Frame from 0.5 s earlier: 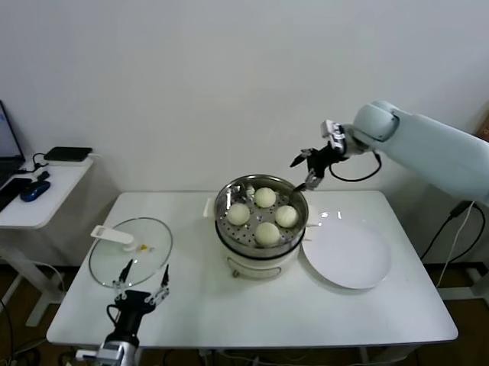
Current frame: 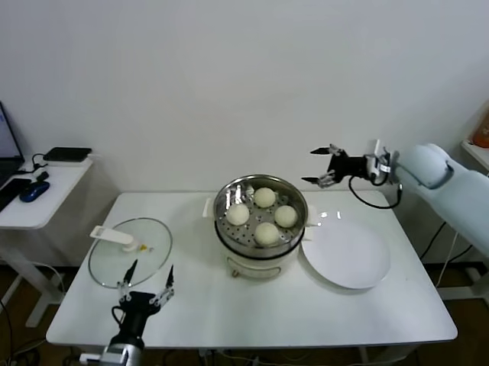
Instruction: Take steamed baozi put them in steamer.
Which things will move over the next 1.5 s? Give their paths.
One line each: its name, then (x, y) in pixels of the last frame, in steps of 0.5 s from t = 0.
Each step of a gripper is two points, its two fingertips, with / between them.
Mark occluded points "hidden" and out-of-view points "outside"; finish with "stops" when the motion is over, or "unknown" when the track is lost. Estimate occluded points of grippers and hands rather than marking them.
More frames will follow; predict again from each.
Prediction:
robot's right gripper: (310, 154)/(302, 180) (325, 153)/(303, 174) (348, 187)/(319, 199) (359, 222)/(329, 227)

